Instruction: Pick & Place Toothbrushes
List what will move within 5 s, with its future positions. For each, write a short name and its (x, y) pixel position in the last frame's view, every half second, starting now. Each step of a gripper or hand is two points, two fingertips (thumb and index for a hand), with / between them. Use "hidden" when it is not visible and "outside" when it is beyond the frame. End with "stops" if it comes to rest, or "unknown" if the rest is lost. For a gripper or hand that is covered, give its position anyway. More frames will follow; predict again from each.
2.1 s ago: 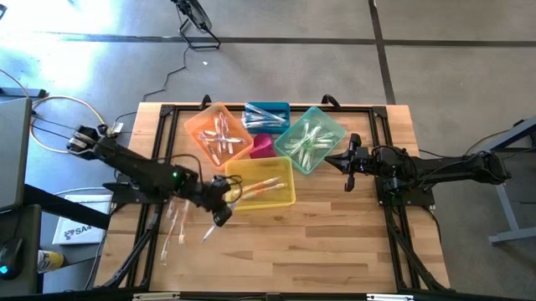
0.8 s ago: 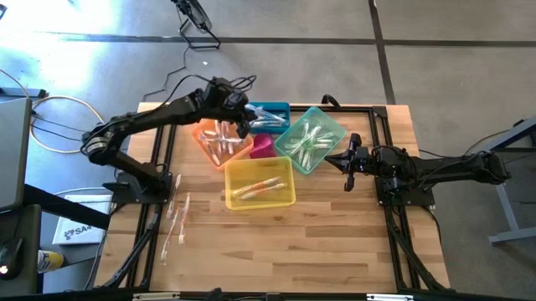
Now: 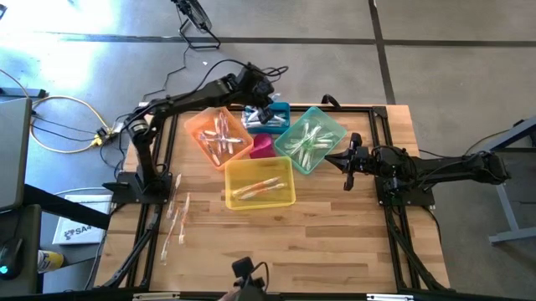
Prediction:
human hand: (232, 294)/(239, 288) (234, 288)/(241, 282) (235, 285)/(242, 278) (236, 281)/(242, 274) (235, 280)/(240, 273) (235, 283)/(241, 277) outside outside outside outside outside
robot's left gripper: (271, 101)/(271, 101) (271, 102)/(271, 102) (269, 107)/(269, 107) (271, 104)/(272, 106) (269, 101)/(274, 109) (269, 102)/(273, 108) (273, 122)/(273, 123) (281, 139)/(281, 139) (283, 167)/(283, 167) (280, 187)/(280, 187) (275, 188)/(275, 188)

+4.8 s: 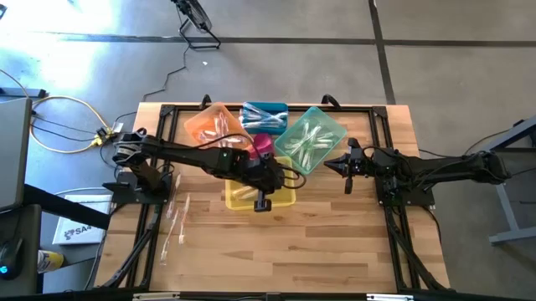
robot's left gripper: (280, 188)/(280, 188) (265, 188)/(265, 188) (229, 192)/(229, 192) (228, 203)/(228, 203) (231, 204)/(231, 204) (234, 204)/(234, 204) (234, 204)/(234, 204) (233, 205)/(233, 205) (234, 202)/(234, 202) (207, 211)/(207, 211) (189, 209)/(189, 209)

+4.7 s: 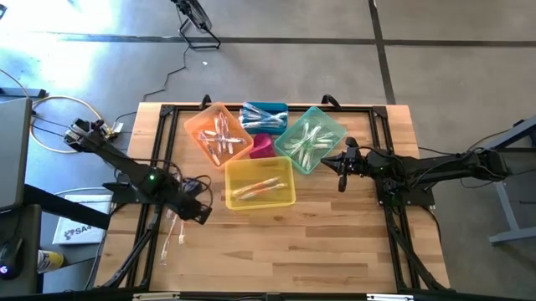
wrapped orange toothbrush: (184, 219) (184, 219) (184, 219) (184, 219) (185, 219) (191, 217) (199, 214) (206, 204) (220, 179) (235, 169) (245, 170)
robot's left gripper: (201, 213)/(201, 213) (189, 209)/(189, 209) (183, 206)/(190, 210) (184, 209)/(191, 212) (186, 210)/(192, 213) (191, 213)/(192, 214) (204, 211)/(205, 212) (215, 199)/(215, 200) (232, 176)/(232, 177) (245, 161)/(246, 162) (255, 164)/(255, 165)

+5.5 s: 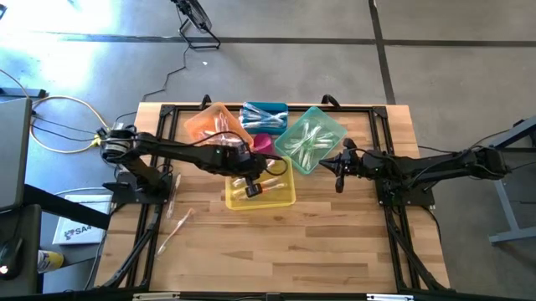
robot's left gripper: (260, 169)/(260, 171) (262, 173)/(262, 174) (262, 174)/(264, 178) (262, 172)/(263, 178) (246, 171)/(247, 173) (225, 188)/(225, 188) (203, 209)/(203, 209) (189, 218)/(189, 218) (182, 225)/(182, 225) (177, 233)/(177, 233) (172, 223)/(176, 227)

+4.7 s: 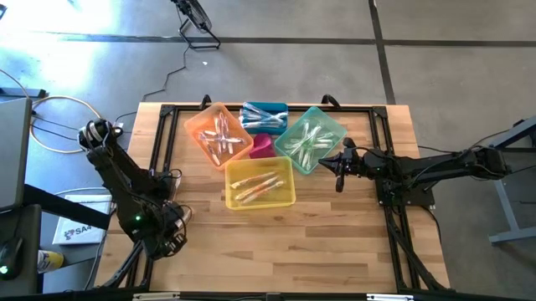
wrapped orange toothbrush: (175, 232) (175, 232) (174, 232) (174, 232) (180, 228) (187, 222) (193, 217) (205, 209) (218, 199) (231, 190) (245, 180)
robot's left gripper: (176, 229)/(176, 230) (172, 222)/(178, 228) (173, 225)/(179, 230) (174, 226)/(179, 230) (176, 227)/(178, 229) (185, 228)/(186, 228) (200, 215)/(200, 215) (210, 207)/(210, 207) (232, 191)/(232, 192) (245, 175)/(245, 175) (251, 175)/(251, 176)

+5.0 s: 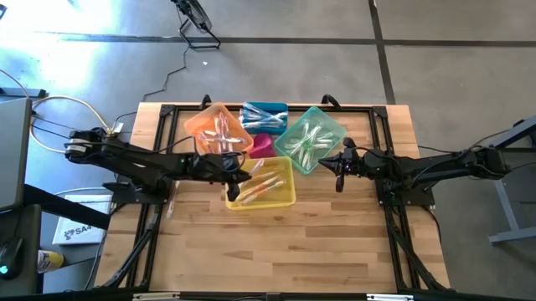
robot's left gripper: (251, 175)/(251, 176) (256, 178)/(256, 178) (256, 179)/(257, 180) (255, 178)/(256, 182) (255, 175)/(256, 182) (256, 175)/(258, 181) (257, 179)/(258, 182) (257, 179)/(258, 182) (254, 187)/(254, 190) (229, 208)/(230, 210) (201, 198)/(201, 198)

